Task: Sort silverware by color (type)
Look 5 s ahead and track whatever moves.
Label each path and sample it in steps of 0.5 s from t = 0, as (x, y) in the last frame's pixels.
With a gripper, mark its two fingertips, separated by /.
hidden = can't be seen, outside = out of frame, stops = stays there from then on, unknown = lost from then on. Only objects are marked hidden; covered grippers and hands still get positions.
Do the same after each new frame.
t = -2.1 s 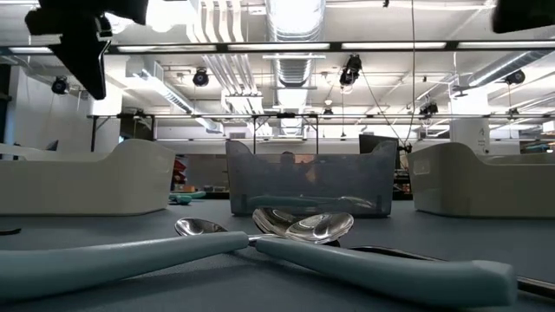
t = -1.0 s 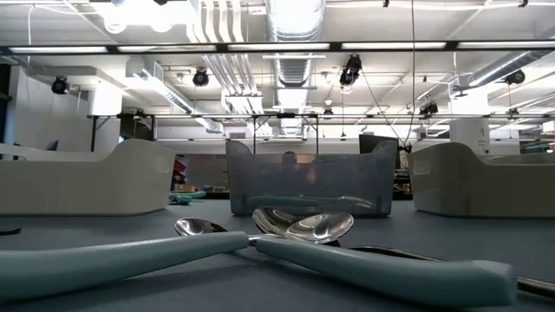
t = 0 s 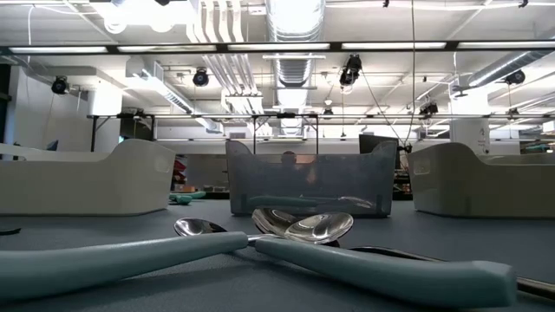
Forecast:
robot's left gripper: (168, 5)/outside (169, 2)/outside outside outside outside (141, 15)/(143, 12) (55, 78)/(55, 70) outside outside outside outside
robot's right gripper: outside outside outside (464, 126)/(464, 126) (487, 140)/(487, 140) (515, 150)/(513, 151) (501, 138)/(496, 141) (483, 124)/(479, 130) stops

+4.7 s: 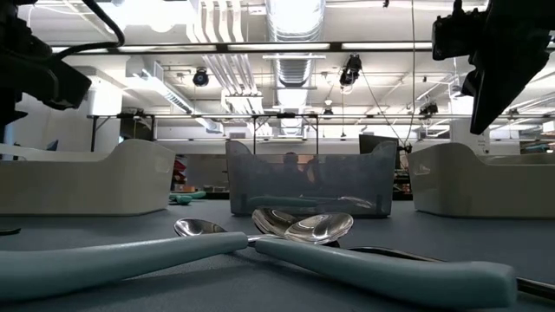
blue-handled spoon: hidden hidden hidden hidden (19, 157) (57, 98) (73, 124) hidden hidden hidden hidden
robot's left gripper: outside outside outside outside outside (79, 87)/(80, 88) (113, 137)/(115, 138) (113, 124)/(117, 125) outside outside outside
robot's right gripper: (481, 126)/(477, 132) (477, 125)/(474, 131) (471, 121)/(468, 128) (469, 120)/(466, 126) (464, 120)/(462, 126) (463, 120)/(461, 125) (463, 121)/(461, 126) (462, 124)/(461, 130) (466, 133)/(465, 138) (481, 160)/(478, 162) (482, 163)/(479, 165)

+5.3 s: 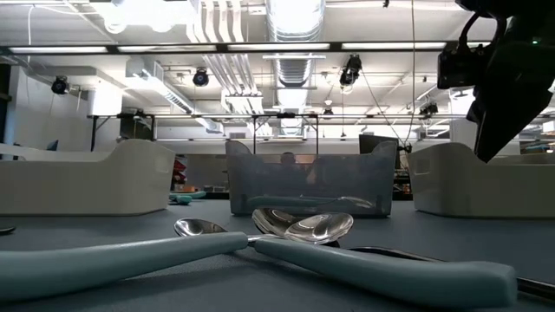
all-metal silver spoon: (6, 231) (6, 231) (6, 231) (13, 198) (68, 61) (190, 38) (232, 34) (248, 33) (261, 31) (274, 35) (296, 51)
robot's left gripper: outside outside outside outside (58, 52)/(58, 52) (207, 37)/(207, 37) (245, 31)/(245, 31) (253, 38)/(253, 38) (268, 33)/(268, 33) (281, 28)/(281, 28) (288, 29)/(289, 28)
robot's right gripper: (481, 163)/(478, 165) (478, 161)/(476, 164) (478, 161)/(476, 164) (478, 161)/(475, 164) (404, 92)/(405, 103) (335, 41)/(339, 58) (285, 17)/(290, 36) outside/(280, 27) (272, 12)/(281, 35) (274, 19)/(279, 33) (281, 37)/(282, 38)

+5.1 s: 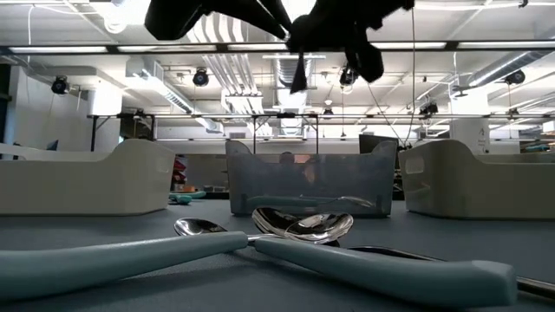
all-metal silver spoon: (300, 54) (359, 76) (462, 107) (475, 137) hidden hidden hidden hidden hidden hidden hidden
robot's left gripper: (284, 31)/(287, 29) (278, 38)/(287, 29) (254, 43)/(262, 36) (225, 45)/(232, 40) (203, 47)/(209, 43) (179, 31)/(185, 25) (123, 73)/(123, 64) (85, 144)/(71, 137) (98, 26)/outside outside outside
robot's right gripper: (288, 48)/(288, 48) (338, 72)/(338, 72) (433, 104)/(433, 104) (457, 143)/(457, 143) (468, 146)/(471, 146) (461, 129)/(464, 133) (482, 100)/(483, 107) (463, 23)/(463, 38) (465, 16)/(464, 34) (473, 30)/(467, 47) (476, 35)/(468, 51)

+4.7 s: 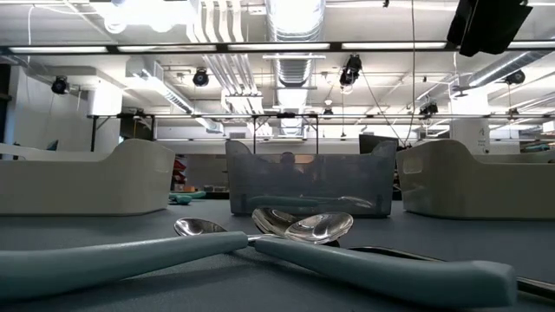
blue-handled spoon: (160, 255) (160, 255) (160, 255) (167, 255) (174, 256) (146, 212) (111, 157) (75, 101) (53, 114) (35, 144) (21, 168)
blue-handled spoon: (357, 265) (357, 265) (357, 265) (375, 269) (384, 272) stops
robot's left gripper: outside (128, 101)/(119, 79) (149, 202)/(148, 207) (146, 267)/(146, 279) (140, 276)/(141, 288) (161, 188)/(161, 188) (169, 71)/(170, 71) (74, 87)/(76, 87) (56, 114)/(63, 114) outside outside
robot's right gripper: (475, 34)/(467, 50) (476, 35)/(468, 52) (473, 35)/(466, 52) (473, 35)/(466, 52) (474, 39)/(467, 55) (483, 63)/(476, 77) (486, 69)/(479, 82) (485, 69)/(478, 82) (467, 72)/(462, 83) (466, 73)/(463, 85) (475, 96)/(470, 104)

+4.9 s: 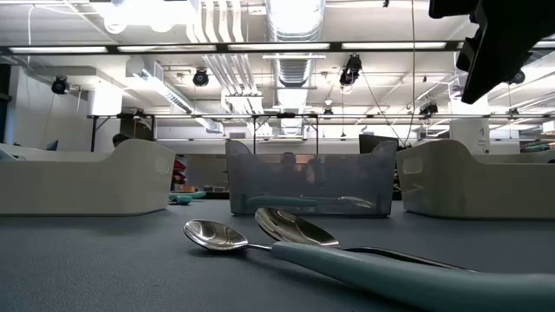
green-handled spoon: hidden hidden hidden hidden hidden hidden (187, 53) (273, 70) (285, 93) (291, 149) (317, 167)
robot's left gripper: outside outside outside outside outside outside (200, 53)/(204, 51) (287, 65)/(290, 64) (286, 95)/(289, 94) (286, 102)/(293, 100) (287, 103)/(301, 98)
robot's right gripper: (473, 90)/(468, 99) (479, 103)/(474, 111) (480, 104)/(473, 111) (475, 104)/(469, 111) (473, 104)/(467, 111) (470, 104)/(464, 111) (468, 103)/(462, 109) (452, 100)/(448, 106) (438, 104)/(436, 109) stops

